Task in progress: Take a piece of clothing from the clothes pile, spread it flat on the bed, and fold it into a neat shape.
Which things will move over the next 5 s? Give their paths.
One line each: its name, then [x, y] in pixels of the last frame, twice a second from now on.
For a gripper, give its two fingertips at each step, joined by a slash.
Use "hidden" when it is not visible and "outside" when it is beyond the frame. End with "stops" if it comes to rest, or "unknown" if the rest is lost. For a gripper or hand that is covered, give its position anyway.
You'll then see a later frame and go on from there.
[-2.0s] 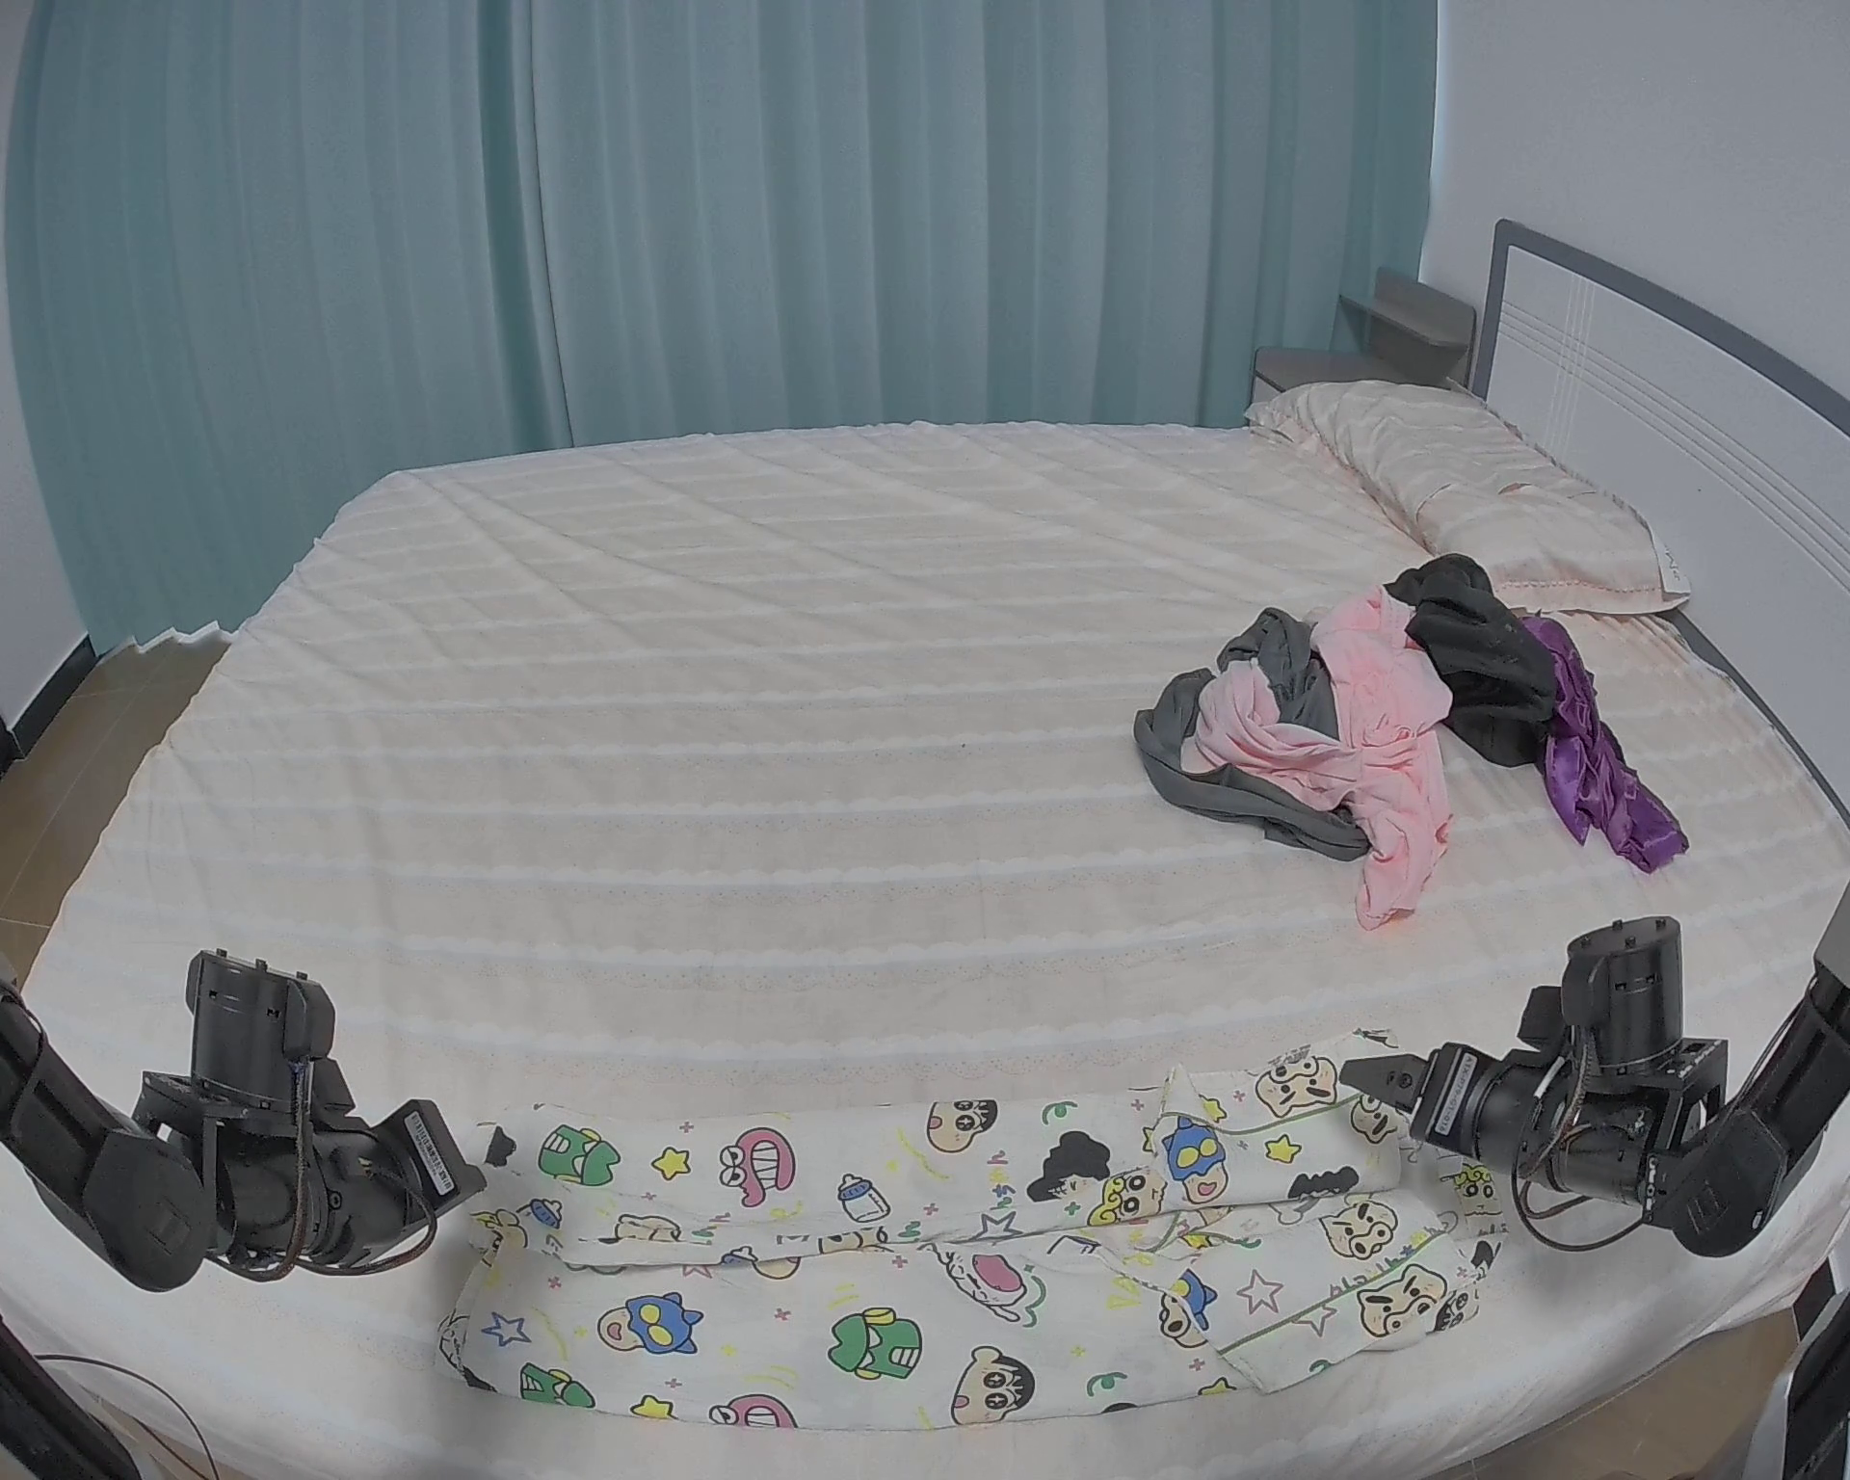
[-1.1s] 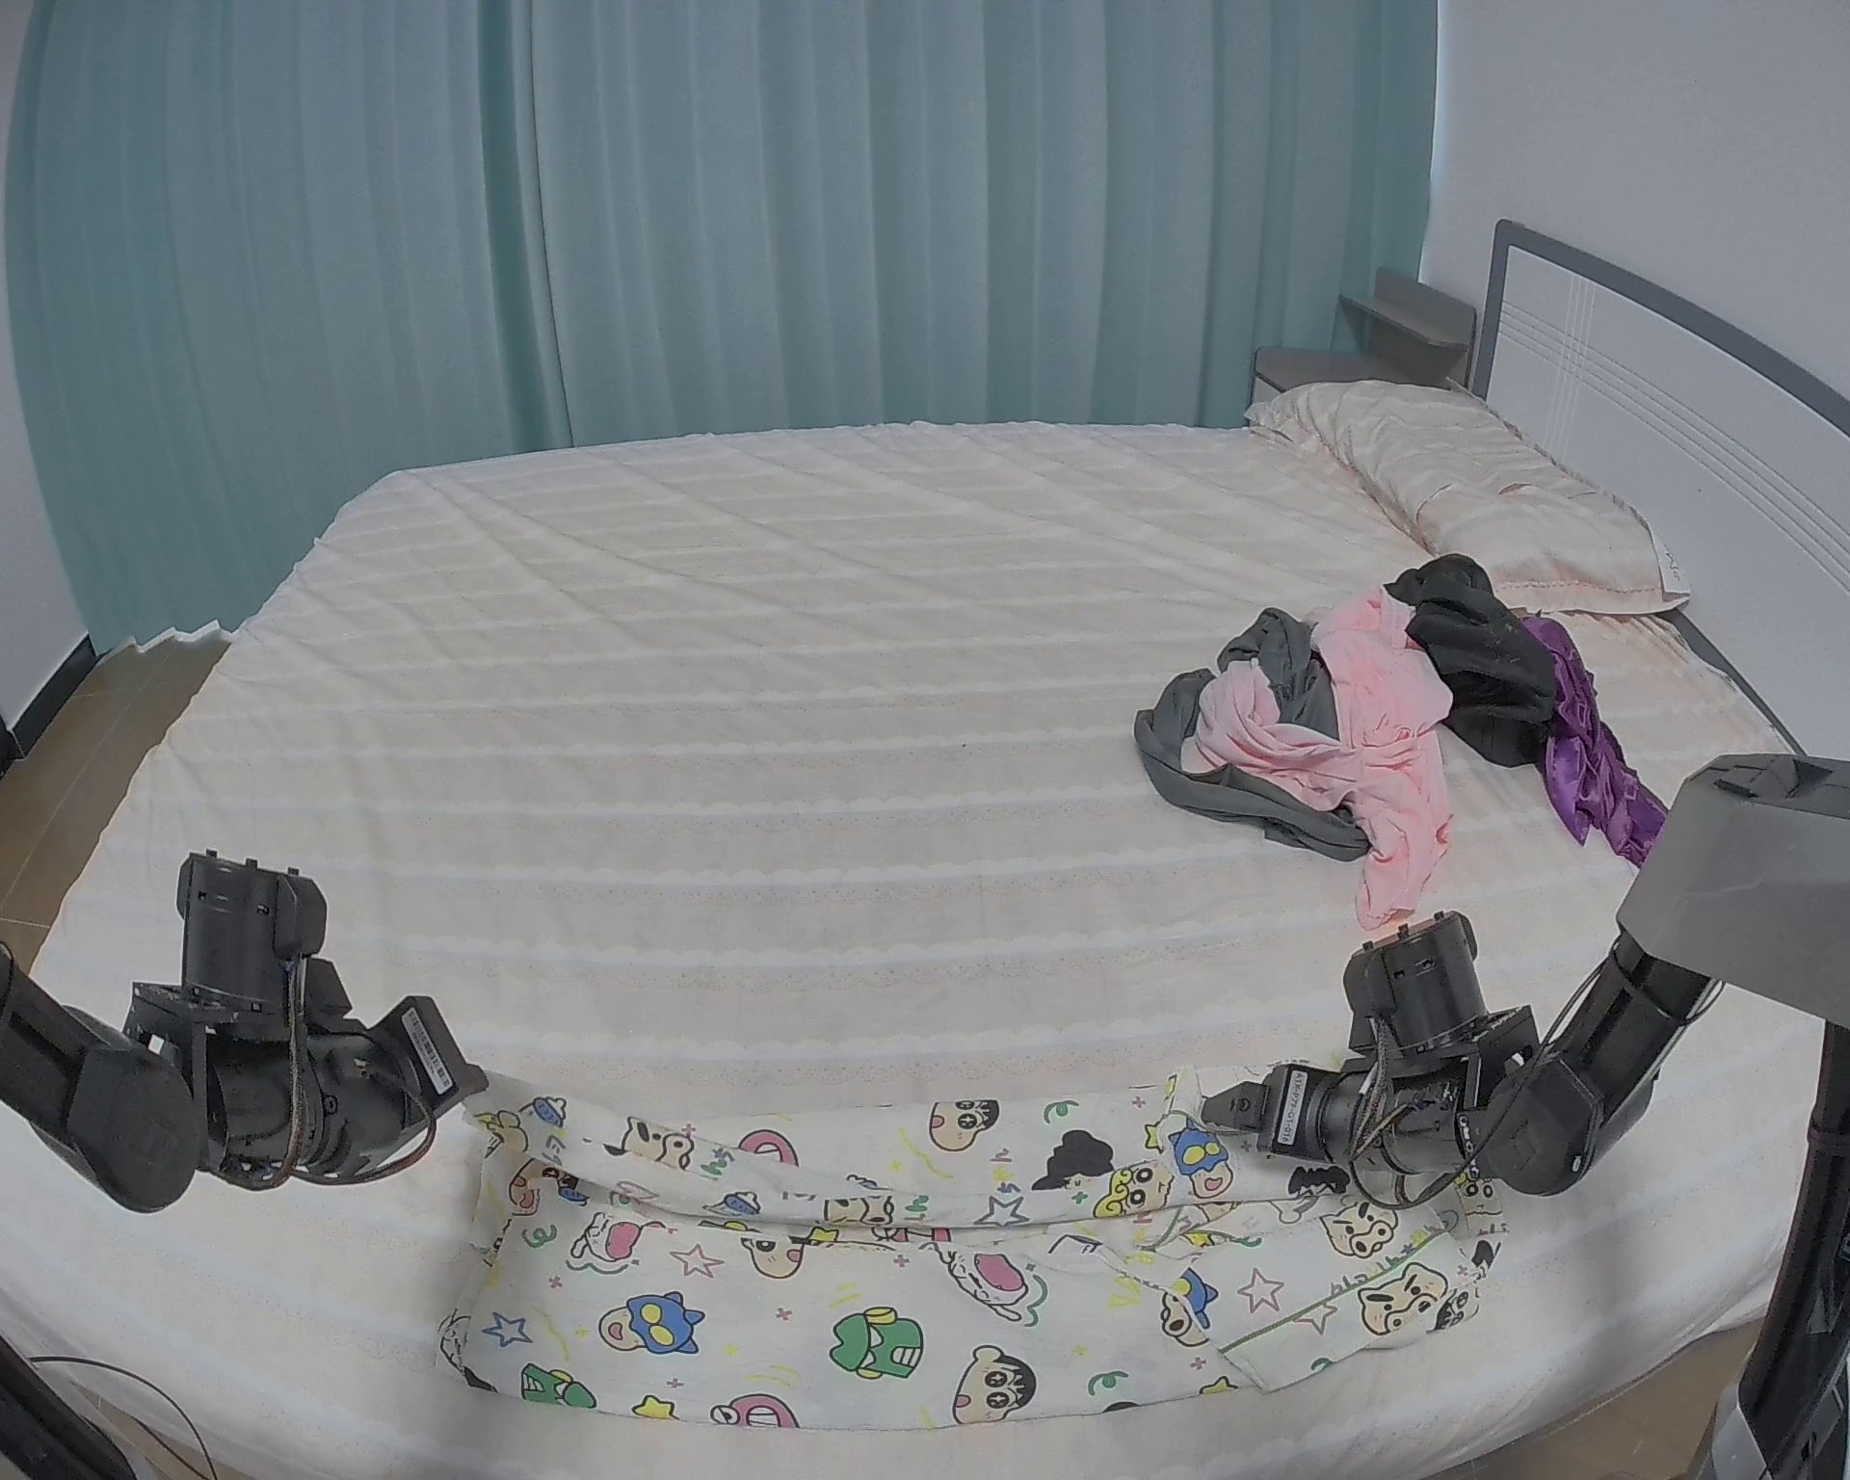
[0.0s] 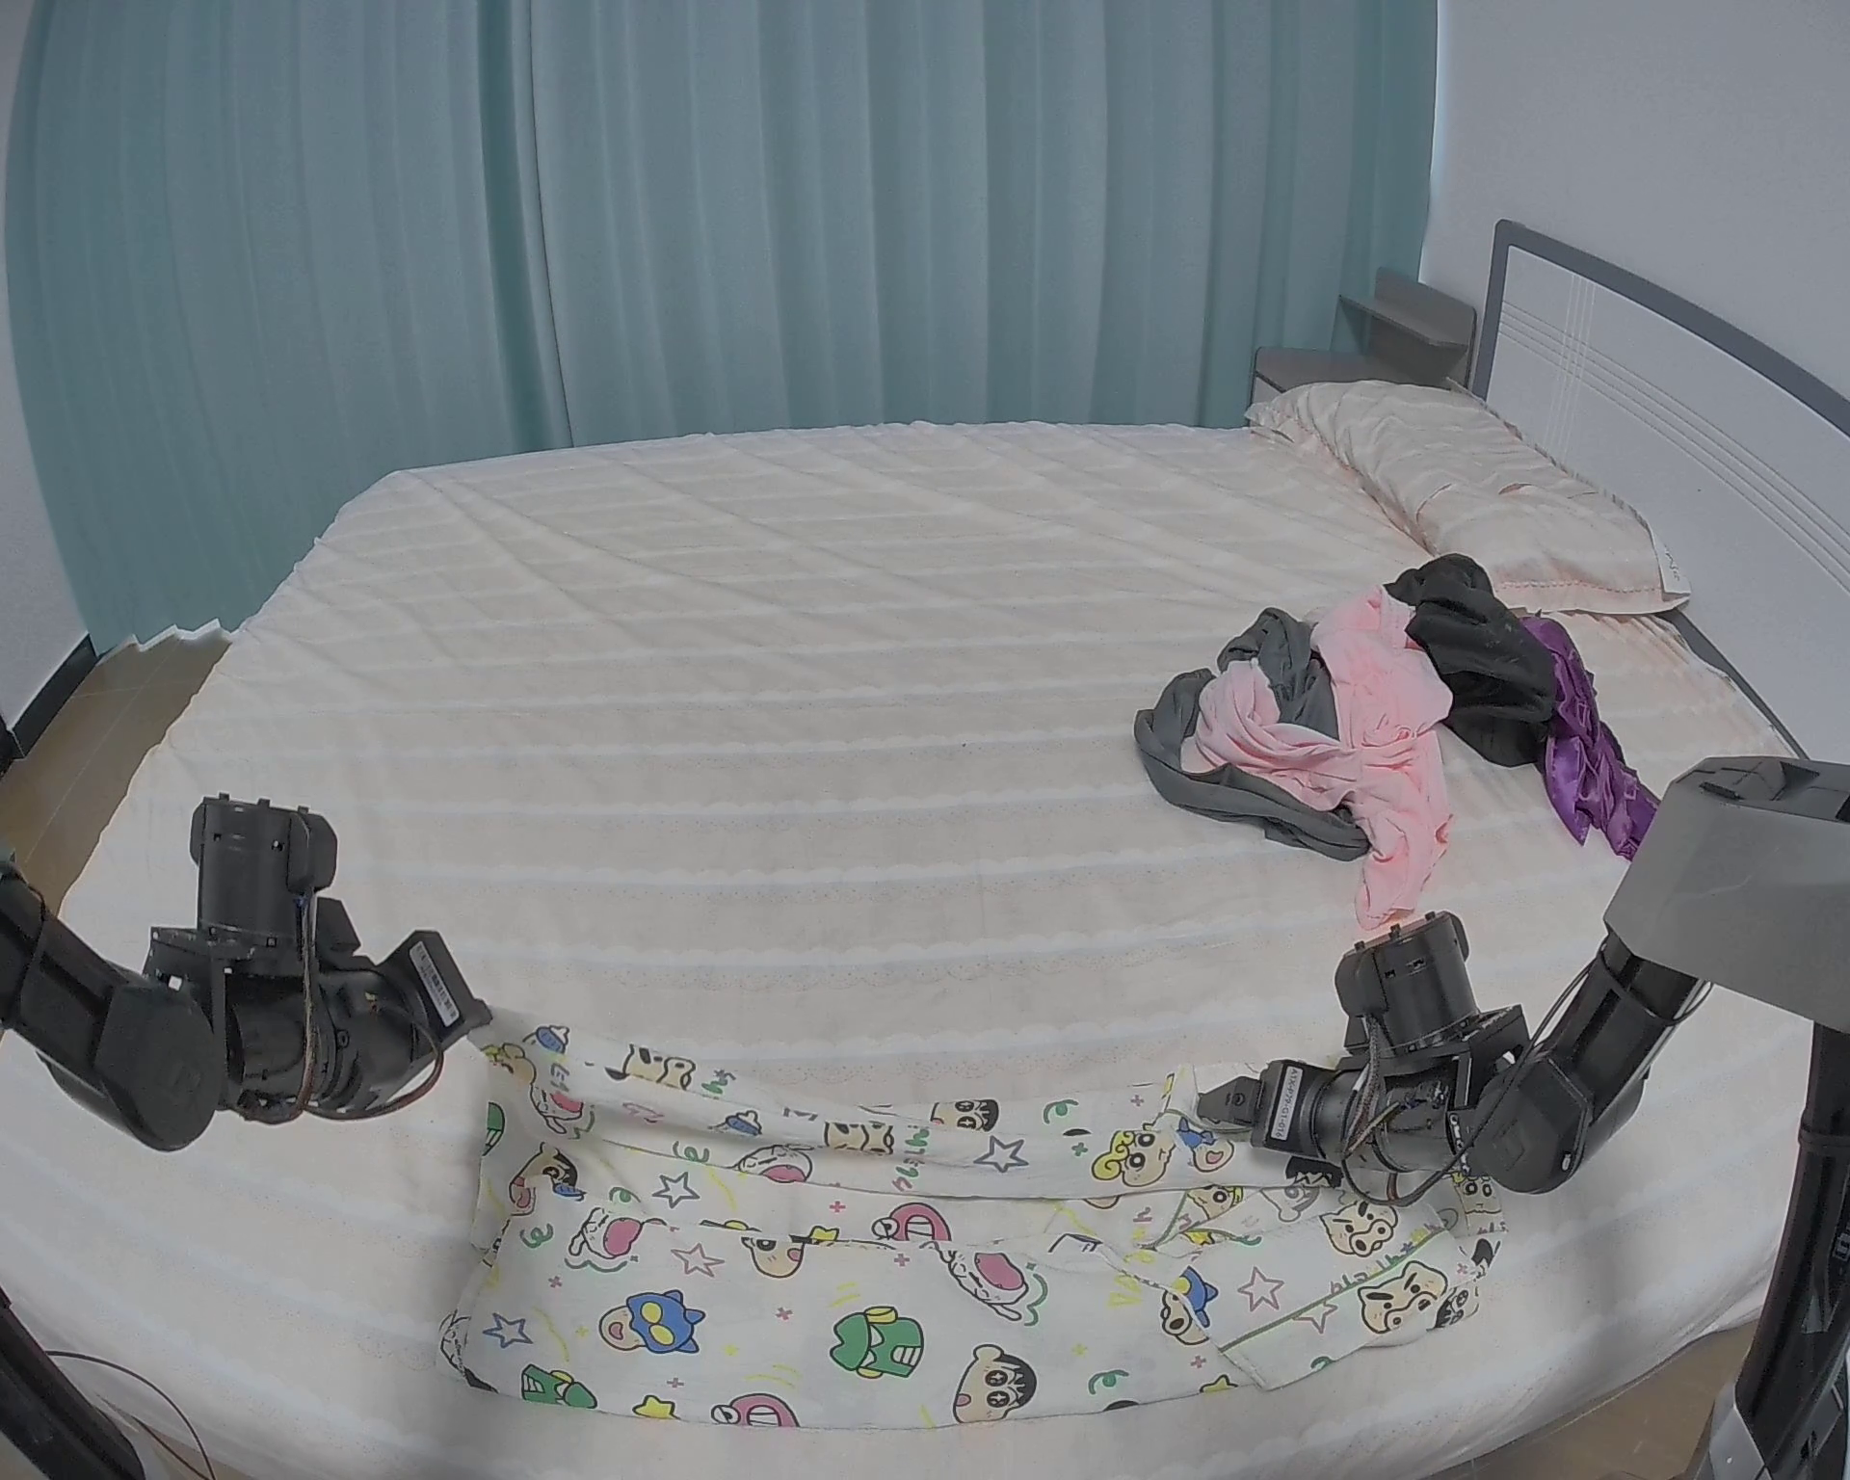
robot's left gripper: [478, 1018]/[484, 1013] [465, 1177]/[472, 1174] [469, 1212]/[476, 1209] [468, 1210]/[475, 1207] [468, 1205]/[475, 1202] [458, 1133]/[464, 1130] [450, 949]/[456, 943] [457, 1019]/[463, 1014] [458, 1124]/[464, 1120] [466, 1189]/[478, 1183] [391, 1208]/[501, 1150]
robot's right gripper: [1207, 1106]/[1323, 1133] [1209, 1108]/[1325, 1136] [1219, 1091]/[1334, 1122] [1309, 1134]/[1421, 1168] [1300, 1133]/[1400, 1177] [1369, 1119]/[1374, 1122] [1380, 986]/[1385, 989] [1383, 1043]/[1389, 1046] [1376, 1140]/[1382, 1142] [1370, 1199]/[1382, 1202] [1344, 1162]/[1458, 1195]

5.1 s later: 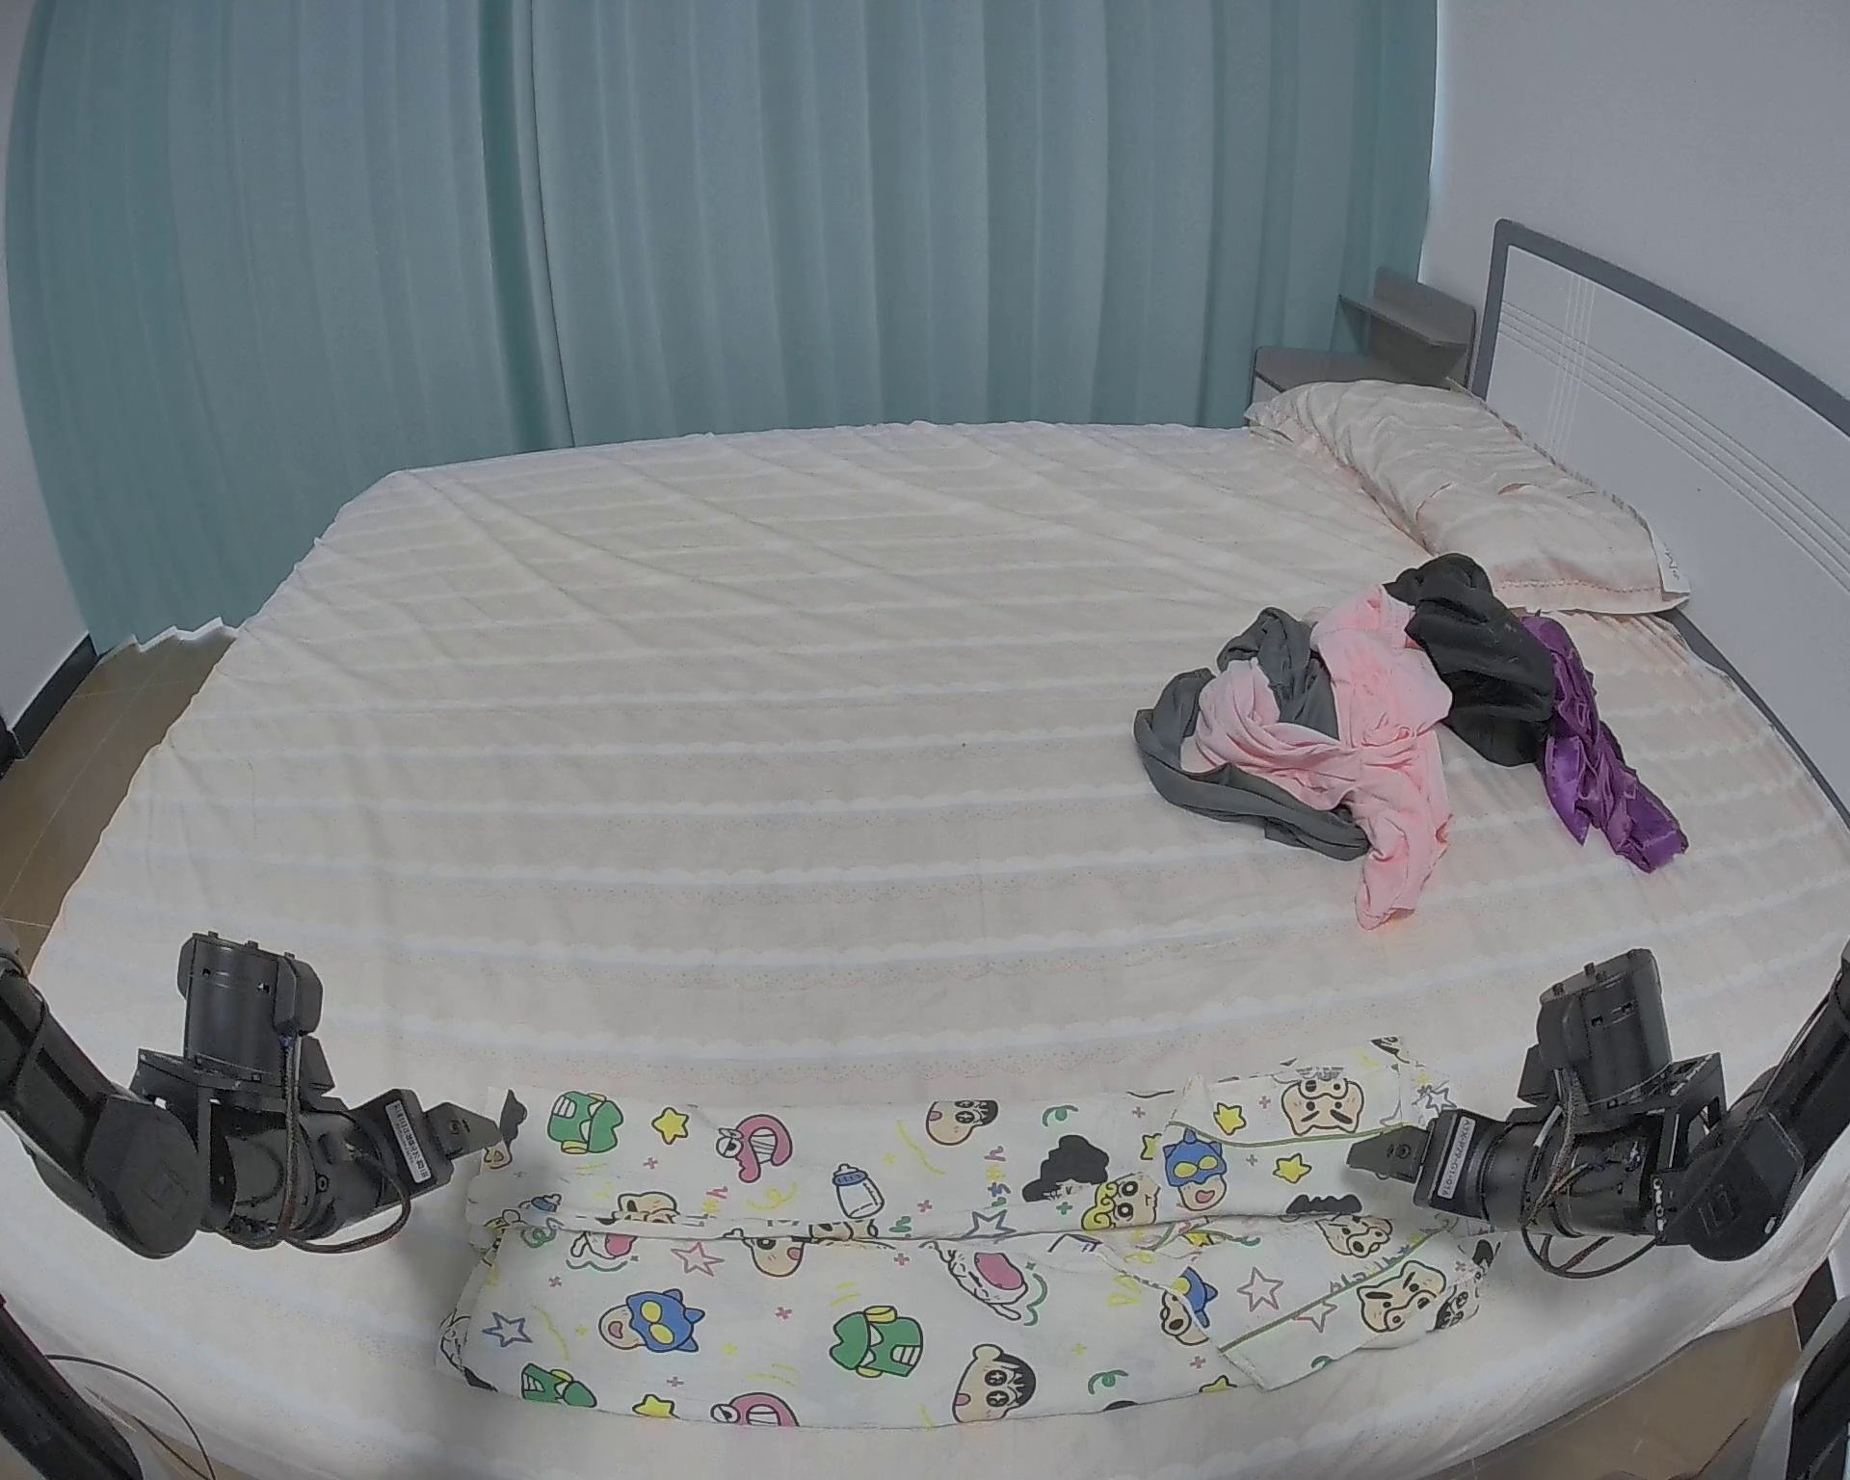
white cartoon-print shirt: [974, 1243] [974, 1243] [974, 1243] [974, 1243] [970, 1243] [955, 1241] [892, 1228] [801, 1214] [801, 1214] [865, 1212] [947, 1206]
robot's left gripper: [381, 1189]/[494, 1138] [427, 1187]/[544, 1177] [468, 1203]/[580, 1193] [478, 1213]/[589, 1203] [523, 1220]/[532, 1219] [481, 1185]/[490, 1184] [402, 1143]/[410, 1141] [271, 1085]/[279, 1082] [321, 1055]/[330, 1052] [596, 1024]/[611, 1022] [944, 984]/[961, 980]

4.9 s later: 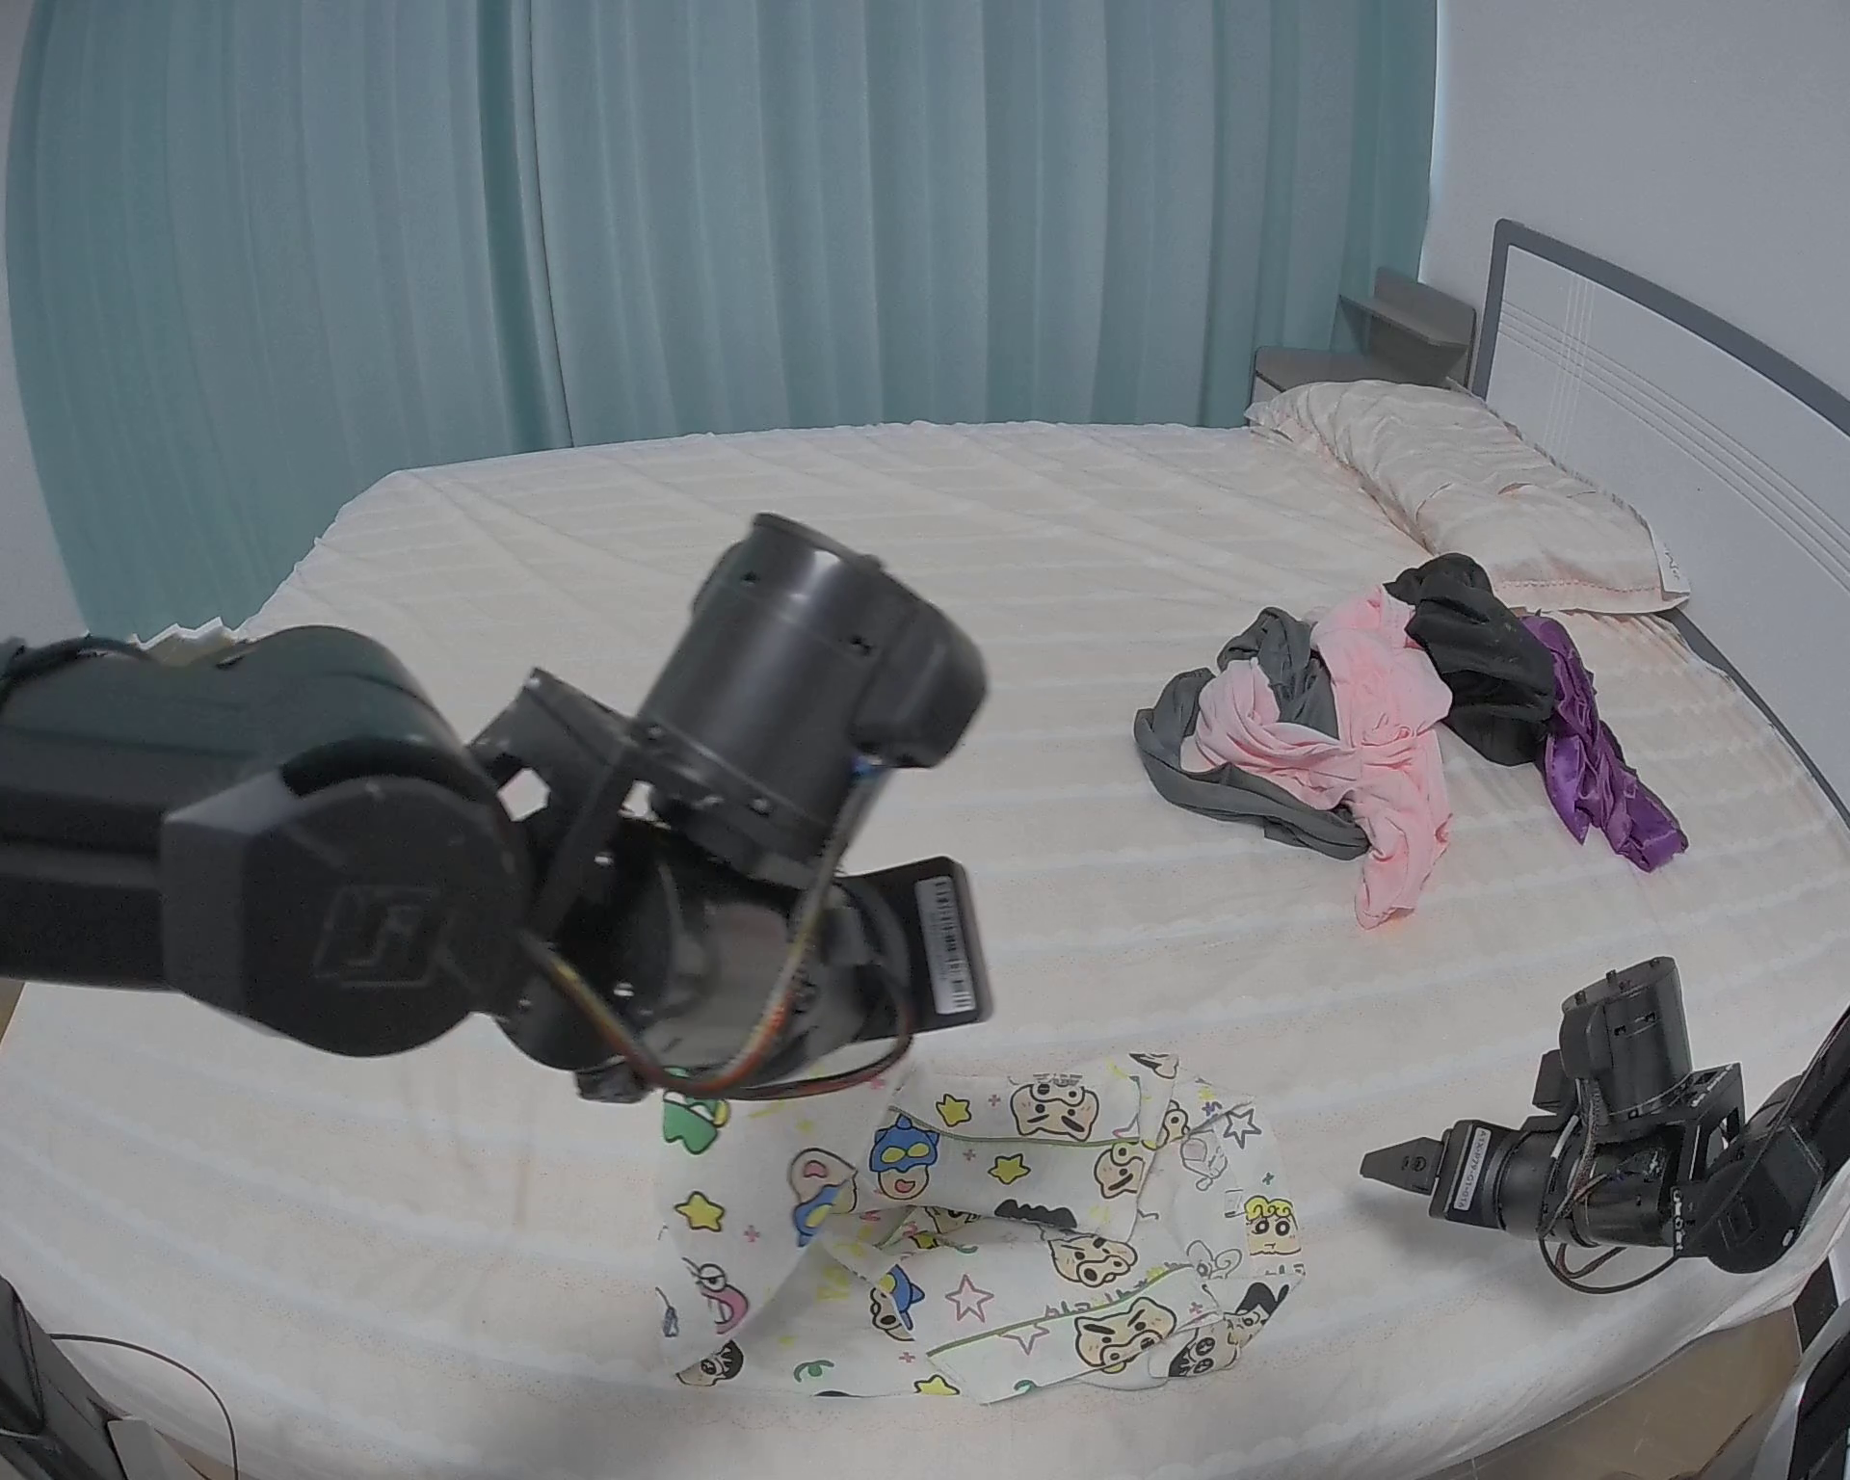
white cartoon-print shirt: [939, 1202] [977, 1219] [999, 1229] [997, 1229] [1006, 1218] [1027, 1191] [1048, 1164] [1065, 1149] stops
robot's left gripper: [886, 979]/[904, 976] [1071, 989]/[1104, 982] [996, 1028]/[1222, 961] [684, 1132]/[877, 1056] [534, 1271]/[674, 1185] [535, 1292]/[661, 1195] [543, 1284]/[652, 1171] [536, 1304]/[646, 1196] [538, 1315]/[648, 1210] stops
robot's right gripper: [1370, 1162]/[1484, 1189] [1368, 1163]/[1482, 1190] [1369, 1163]/[1482, 1189] [1368, 1147]/[1480, 1175] [1367, 1145]/[1484, 1168] [1348, 1166]/[1468, 1183] [1328, 1164]/[1449, 1180] [1214, 1140]/[1334, 1146] [1074, 1040]/[1196, 1049] [1079, 1126]/[1203, 1125] [1131, 1205]/[1259, 1191]

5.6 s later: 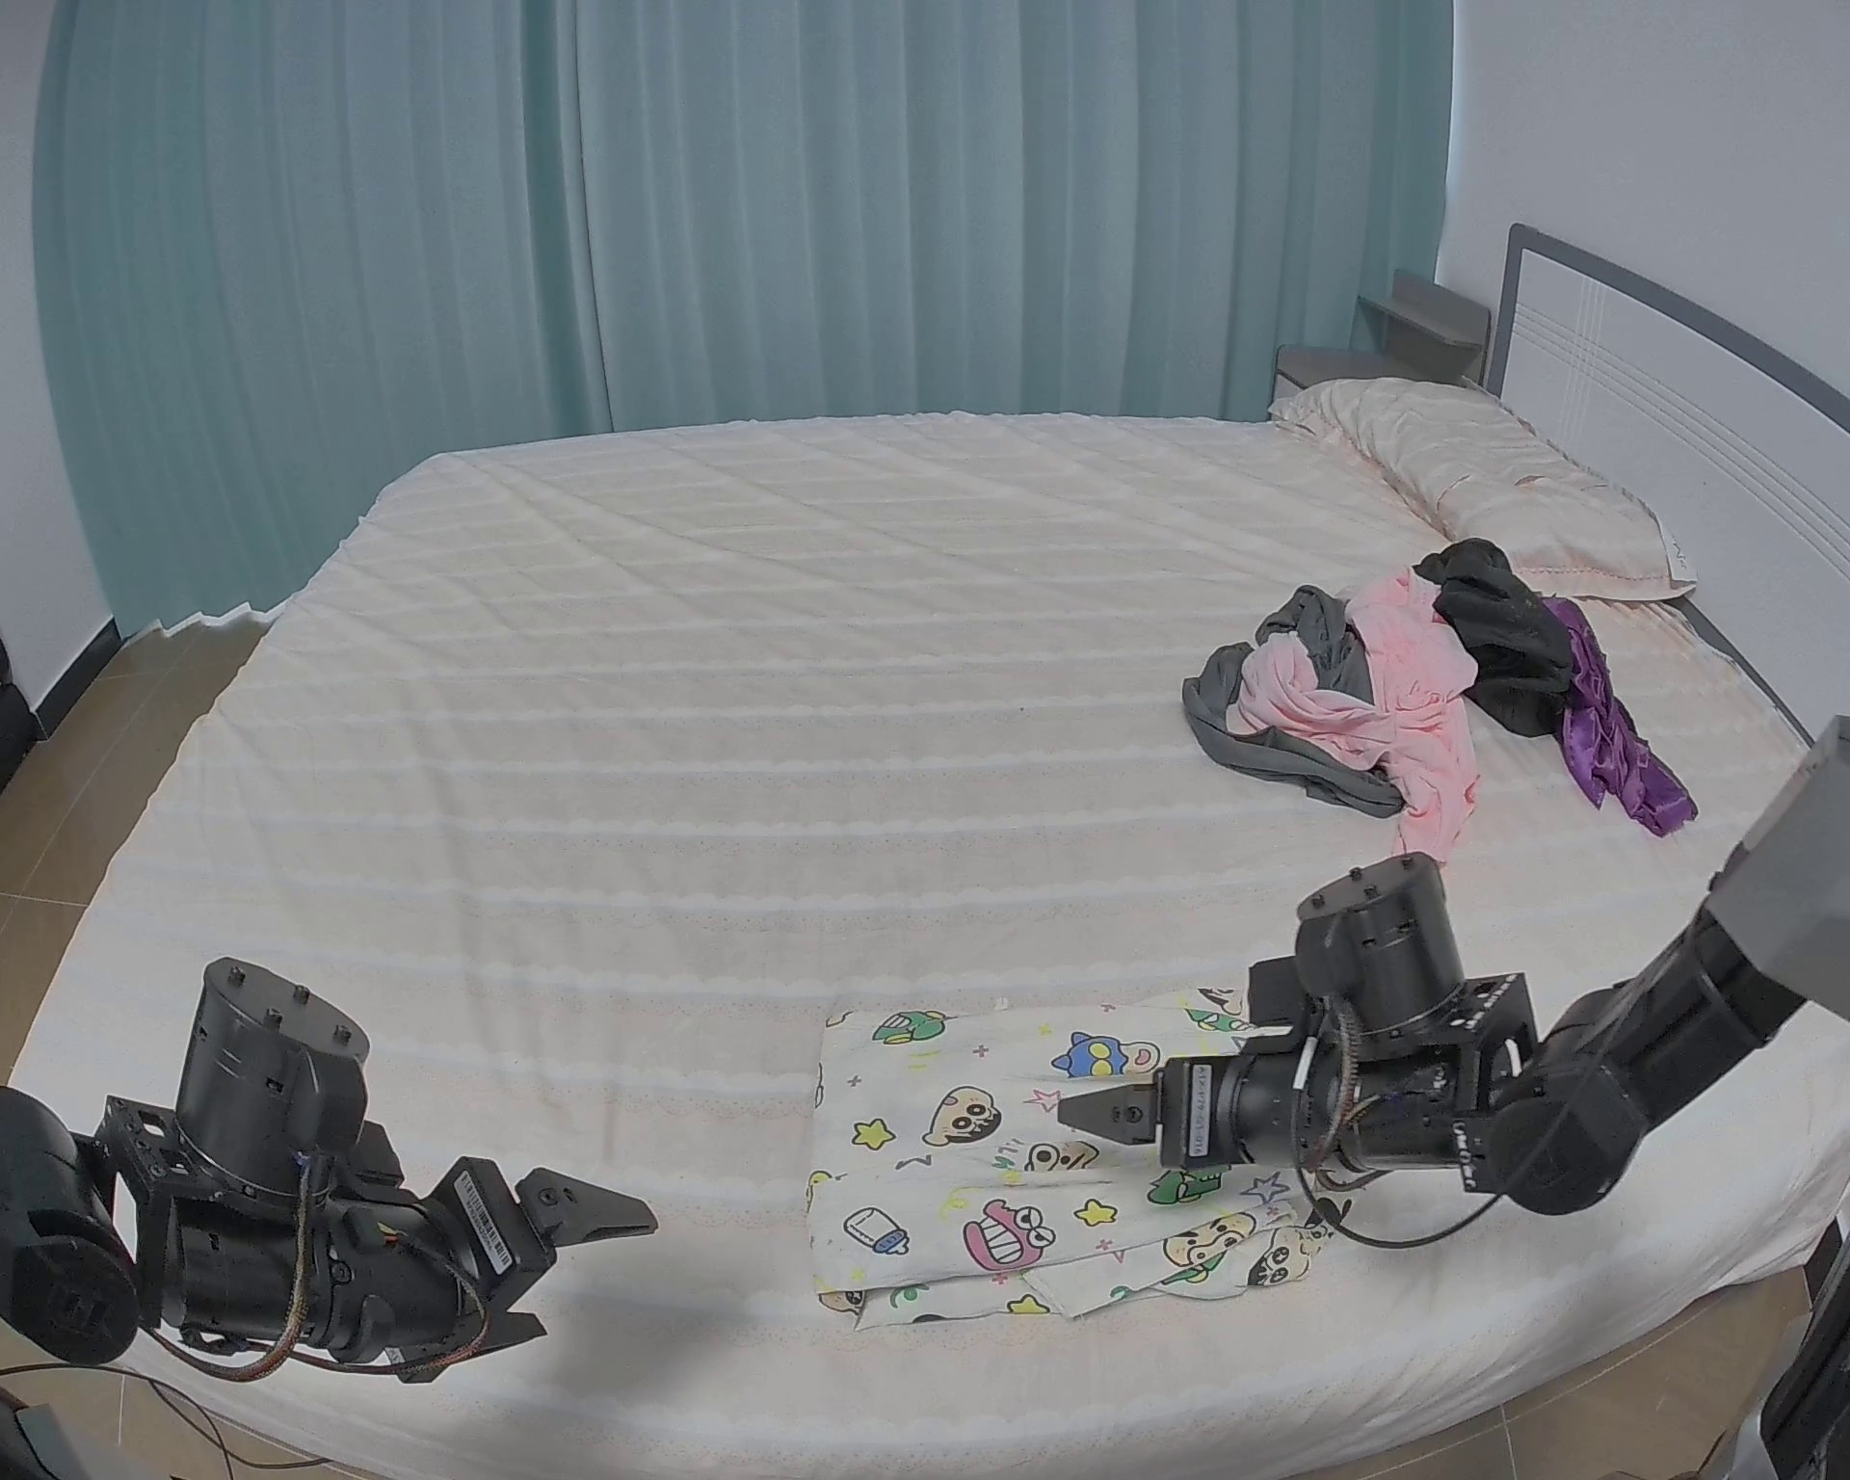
robot's right gripper: [1068, 1106]/[1201, 1101] [1068, 1155]/[1208, 1135] [1138, 1247]/[1283, 1212] [1150, 1190]/[1297, 1163] [1148, 1154]/[1289, 1140] [1230, 1180]/[1238, 1179] [1294, 1226]/[1301, 1225] [1269, 1235]/[1367, 1220] [1252, 1115]/[1384, 1119] [1160, 1012]/[1282, 1050] [1181, 951]/[1283, 1000]

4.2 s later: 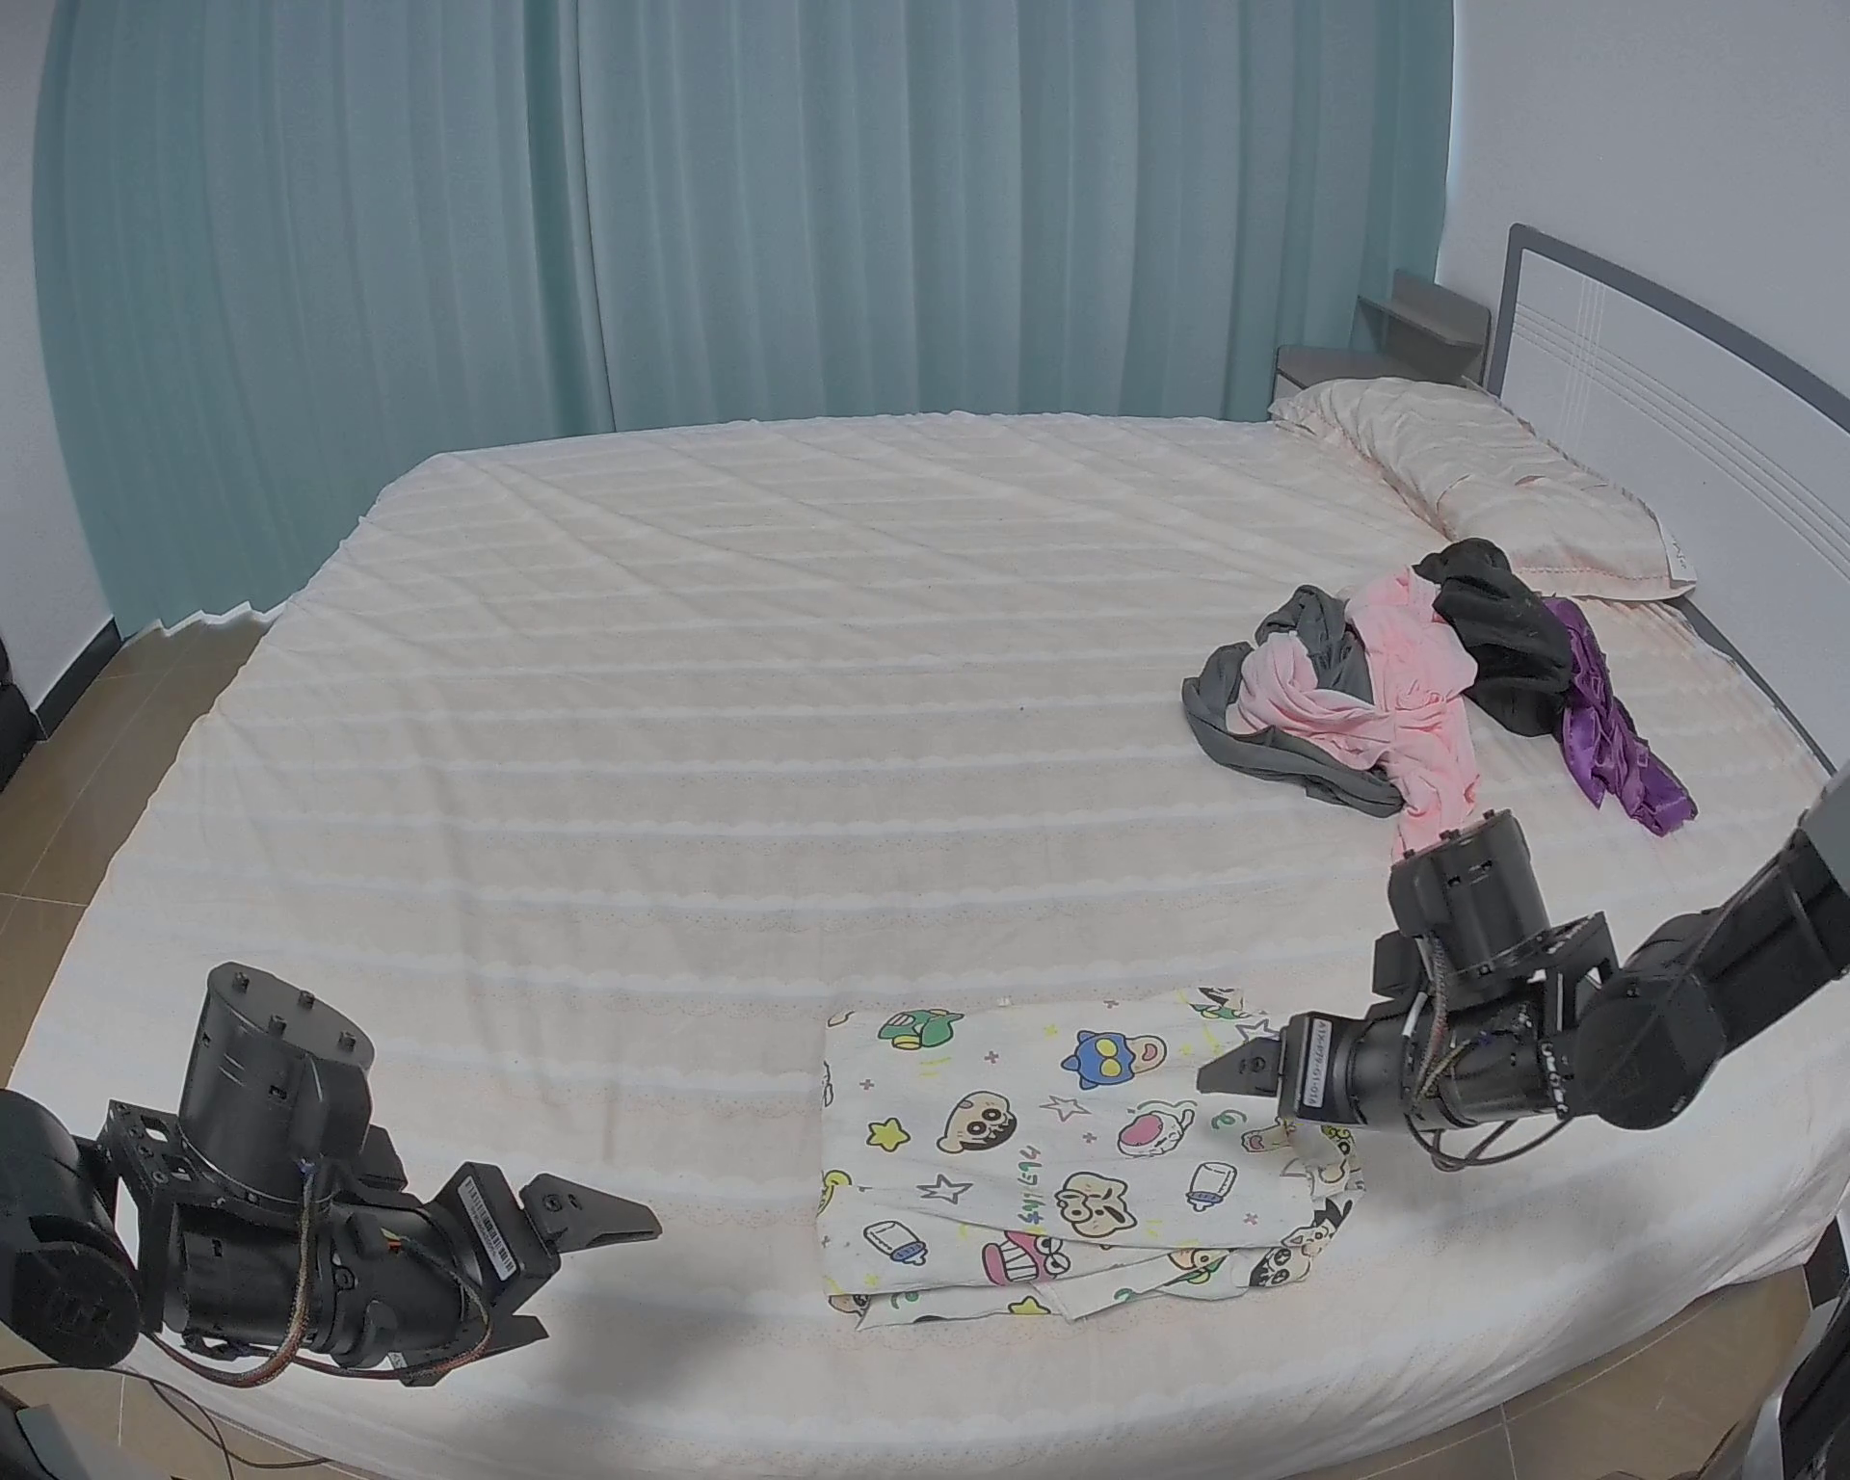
robot's right gripper: [1209, 1079]/[1339, 1098] [1165, 974]/[1277, 1018] [1189, 950]/[1286, 1006] [1215, 942]/[1313, 1003] [1240, 925]/[1339, 983] [1212, 957]/[1317, 1009] [1186, 1017]/[1296, 1056] [1193, 1008]/[1272, 1037] [1253, 1009]/[1259, 1011] [1282, 986]/[1290, 990] [1260, 971]/[1358, 1020]

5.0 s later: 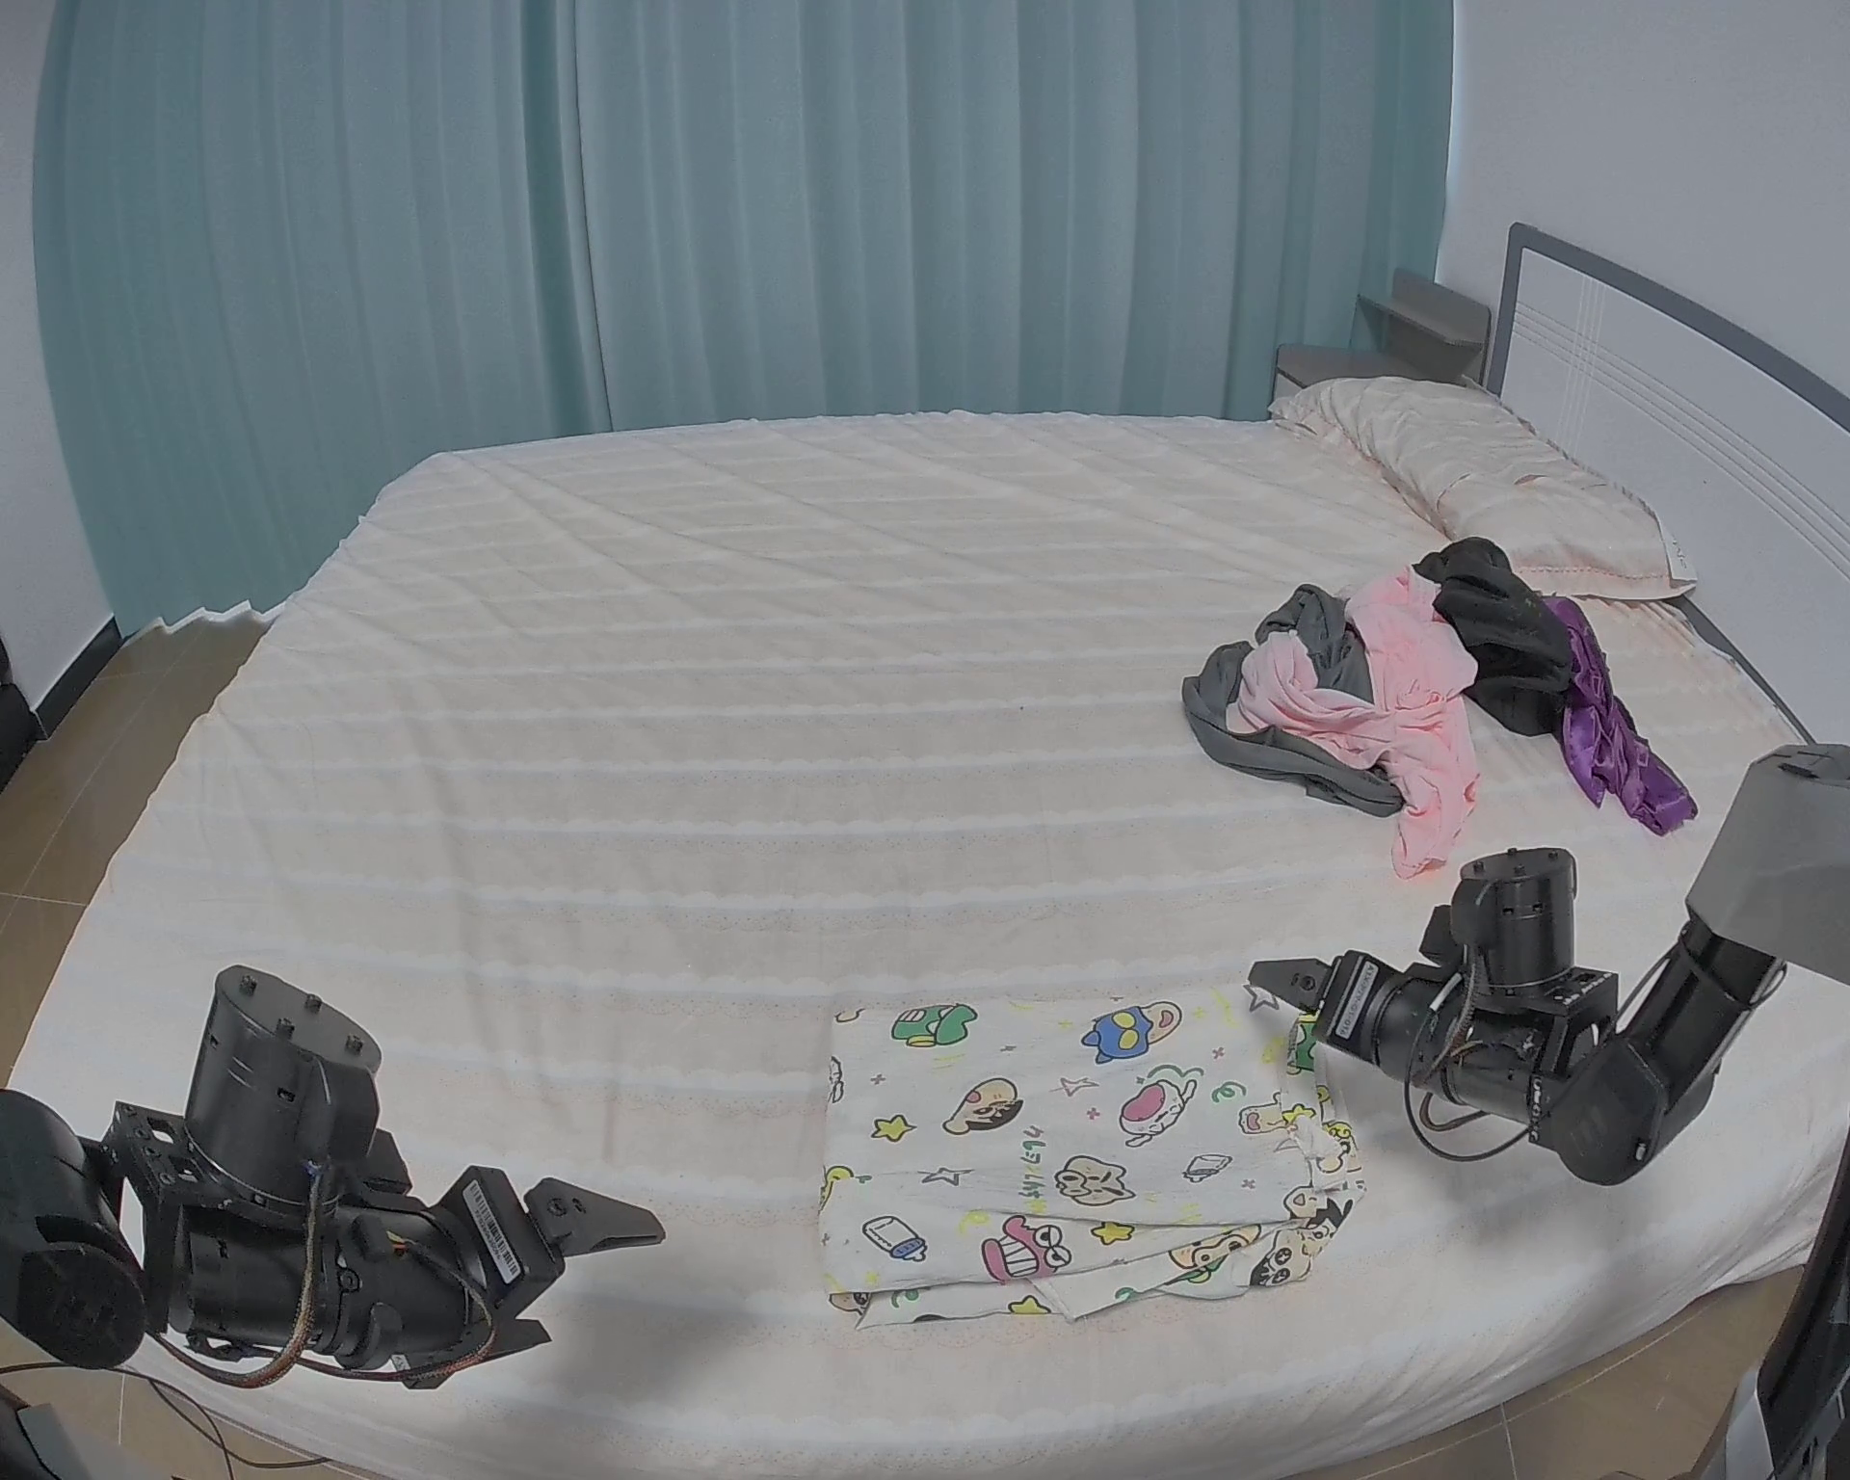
robot's right gripper: [1260, 971]/[1358, 1020] [1240, 1137]/[1345, 1177] [1226, 1157]/[1333, 1194] [1221, 1165]/[1329, 1203] [1257, 1169]/[1296, 1184] [1302, 1214]/[1308, 1216] [1305, 1232]/[1351, 1240] [1273, 1164]/[1385, 1192] [1325, 1192]/[1335, 1194] [1340, 1211]/[1350, 1213] [1302, 1128]/[1414, 1157]

